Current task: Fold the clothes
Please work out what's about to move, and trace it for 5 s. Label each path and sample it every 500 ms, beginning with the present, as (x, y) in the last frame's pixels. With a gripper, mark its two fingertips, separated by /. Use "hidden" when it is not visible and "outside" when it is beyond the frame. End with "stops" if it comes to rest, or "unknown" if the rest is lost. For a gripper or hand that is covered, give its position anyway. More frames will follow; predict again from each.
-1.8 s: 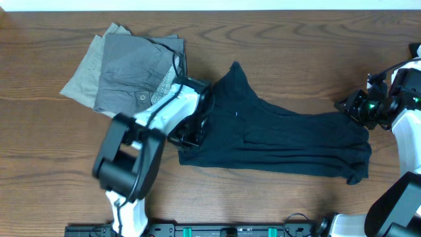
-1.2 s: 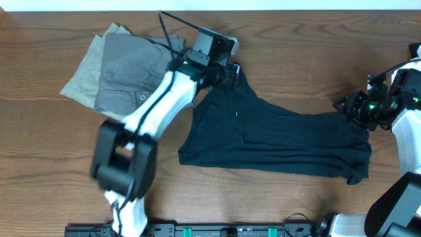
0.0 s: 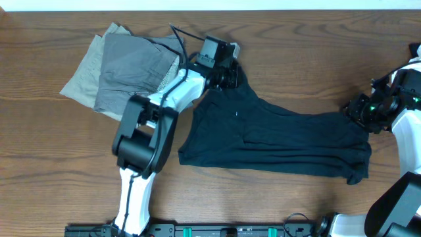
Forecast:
dark navy shirt: (268, 136) (268, 136) (268, 136) (268, 136) (268, 136) (268, 137) (268, 142) (268, 147) stops
robot's left gripper: (241, 77)/(242, 77) (235, 79)/(236, 79) (230, 81)/(239, 83) (226, 83)/(235, 87) (234, 93)/(238, 95) (229, 96)/(230, 96) (217, 118)/(217, 118) (216, 135)/(217, 135) (207, 139)/(219, 144) (203, 132)/(220, 138) (189, 96)/(216, 104)
robot's right gripper: (341, 108)/(352, 116) (356, 106)/(370, 116) (348, 116)/(358, 122) (352, 122)/(352, 122) (357, 111)/(357, 111) (357, 122)/(357, 122) (355, 125)/(355, 125) (366, 135)/(366, 135) (360, 140)/(375, 153) (365, 133)/(385, 151) (347, 151)/(361, 161)

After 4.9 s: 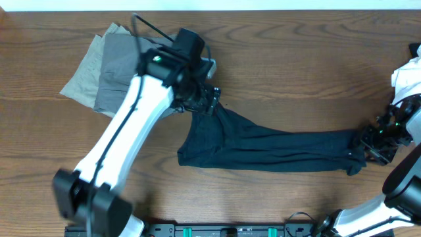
dark navy shirt: (264, 147) (279, 142) (284, 141) (278, 141) (276, 141) (277, 142) (278, 142) (261, 136) (241, 129) (263, 136) (263, 135)
robot's left gripper: (192, 102)/(216, 109) (182, 90)/(211, 99) (182, 90)/(211, 99) (181, 90)/(211, 99) (185, 101)/(217, 107) (206, 133)/(232, 129) (241, 139)/(256, 134) (225, 145)/(226, 145) (232, 120)/(233, 120) (263, 132)/(285, 148) (232, 118)/(260, 134)
robot's right gripper: (350, 146)/(365, 159) (360, 145)/(360, 145) (367, 120)/(367, 120) (304, 136)/(311, 136) (302, 117)/(323, 121) (306, 110)/(325, 116) (306, 110)/(324, 115) (305, 110)/(323, 116) (305, 110)/(323, 115) (304, 110)/(322, 115) (291, 103)/(302, 105)

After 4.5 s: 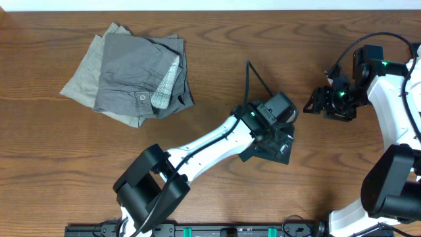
dark navy shirt: (264, 136) (263, 135) (262, 134) (262, 134) (263, 134) (263, 136) (263, 138) (266, 140) (269, 142) (267, 140) (194, 94)
robot's left gripper: (261, 133)/(286, 150) (230, 118)/(257, 132) (231, 128)/(231, 128) (228, 125)/(229, 126) (199, 109)/(202, 110) (192, 104)/(196, 105) (185, 102)/(204, 104) (211, 98)/(231, 102) (235, 124)/(255, 126) (258, 138)/(259, 138) (207, 63)/(208, 63)
robot's right gripper: (304, 110)/(322, 115) (290, 103)/(299, 104) (265, 111)/(269, 111) (294, 123)/(295, 123) (249, 121)/(249, 121) (289, 138)/(289, 138) (269, 121)/(269, 121) (297, 128)/(297, 128) (289, 127)/(289, 127) (290, 127)/(290, 127) (313, 107)/(313, 107)

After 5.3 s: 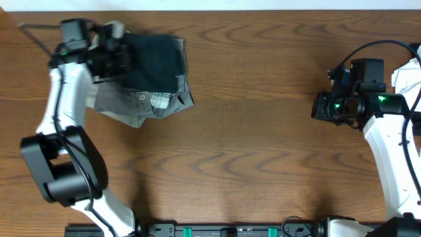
robot's left gripper: (133, 61)/(134, 61) (100, 85)/(124, 75) (116, 83)/(156, 94) (113, 87)/(153, 97) (112, 87)/(153, 97) (112, 87)/(153, 97) (112, 87)/(153, 97) (112, 87)/(153, 97) (112, 92)/(153, 102) (81, 98)/(131, 106) (94, 133)/(139, 140)
robot's right gripper: (313, 108)/(313, 108) (308, 96)/(308, 96) (305, 85)/(337, 81) (309, 98)/(346, 89) (317, 92)/(358, 85) (306, 135)/(344, 126) (296, 136)/(329, 129) stops

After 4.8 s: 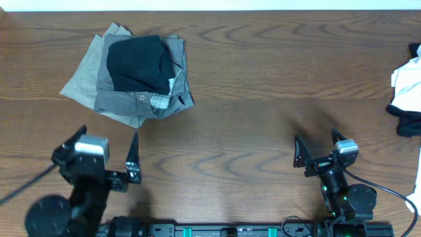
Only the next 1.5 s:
robot's left gripper: (87, 126)/(135, 133) (107, 141)/(148, 146) (125, 140)/(159, 146) (125, 140)/(159, 145)

